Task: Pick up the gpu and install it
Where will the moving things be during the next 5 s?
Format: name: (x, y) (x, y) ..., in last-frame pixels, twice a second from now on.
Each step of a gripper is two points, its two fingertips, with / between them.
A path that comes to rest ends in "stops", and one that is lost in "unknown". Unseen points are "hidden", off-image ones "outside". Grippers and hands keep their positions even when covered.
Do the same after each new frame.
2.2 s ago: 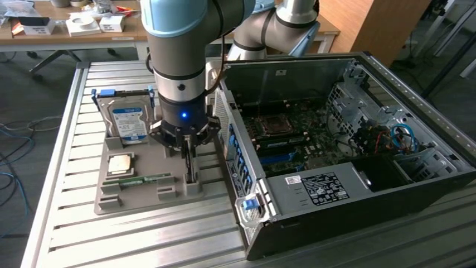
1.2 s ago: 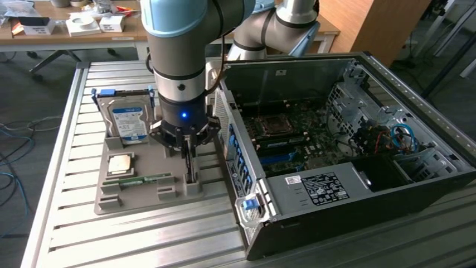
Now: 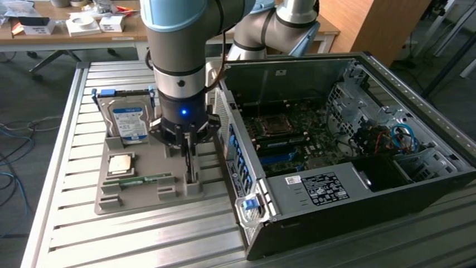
graphics card: (188, 156) (188, 153) (188, 151) (188, 150) (188, 148) (187, 147) (187, 145) (187, 144) stops
gripper: (193, 154)/(185, 155) (193, 151)/(185, 152) (193, 148)/(185, 149) (193, 145)/(184, 146) (192, 143)/(184, 144) (192, 142)/(184, 143) (192, 142)/(184, 143) (192, 141)/(184, 141) (192, 139)/(184, 140) stops

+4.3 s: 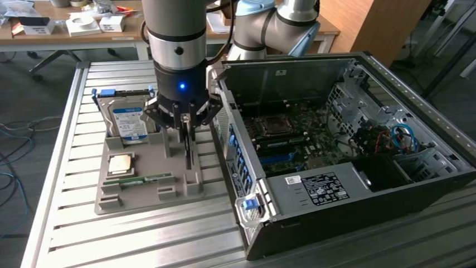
graphics card: (187, 141) (187, 141) (187, 140) (187, 139) (187, 138) (187, 136) (187, 133) (187, 130) (186, 127) (186, 124) (186, 120)
gripper: (192, 138)/(184, 139) (192, 137)/(184, 138) (192, 136)/(184, 137) (192, 136)/(184, 136) (192, 135)/(184, 136) (192, 133)/(183, 134) (192, 130)/(183, 131) (192, 127)/(183, 127) (191, 123)/(183, 124) (191, 120)/(182, 121) (191, 117)/(182, 118)

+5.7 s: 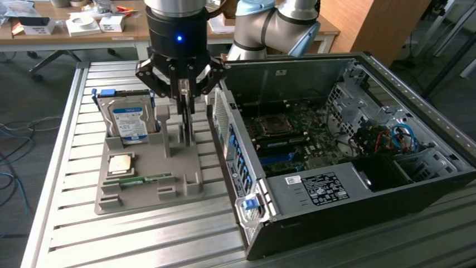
graphics card: (186, 115) (186, 110) (185, 105) (185, 100) (185, 95) (184, 90) (184, 86) (184, 84) (184, 84) (184, 82) (184, 80)
gripper: (191, 112)/(182, 113) (191, 108)/(181, 108) (190, 102)/(181, 103) (190, 97)/(180, 98) (190, 93)/(180, 93) (190, 88)/(179, 88) (189, 84)/(179, 84) (189, 83)/(179, 83) (189, 83)/(179, 83) (189, 81)/(179, 82) (189, 78)/(179, 79)

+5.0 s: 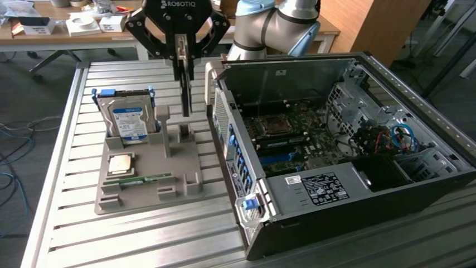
graphics card: (184, 80) (184, 76) (184, 74) (184, 72) (184, 70) (187, 70) (193, 69) (199, 69) (205, 69) (213, 69) (221, 69)
gripper: (189, 78)/(179, 79) (189, 75)/(178, 76) (189, 72)/(178, 73) (189, 69)/(178, 70) (189, 69)/(178, 70) (192, 69)/(181, 69) (197, 68)/(187, 69) (203, 68)/(193, 68) (210, 68)/(199, 68) (217, 67)/(207, 67) (224, 66)/(214, 67)

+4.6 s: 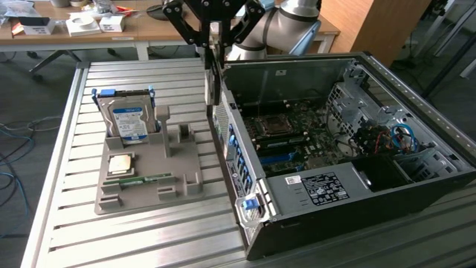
graphics card: (214, 69) (222, 69) (231, 69) (238, 69) (245, 68) (251, 68) (257, 68) (264, 68) (273, 67) (281, 67) (286, 66)
gripper: (218, 67)/(208, 67) (226, 66)/(216, 67) (234, 66)/(224, 66) (242, 65)/(232, 65) (249, 64)/(239, 65) (255, 64)/(245, 64) (261, 63)/(251, 64) (268, 63)/(258, 63) (276, 62)/(267, 62) (284, 61)/(275, 62) (290, 61)/(282, 61)

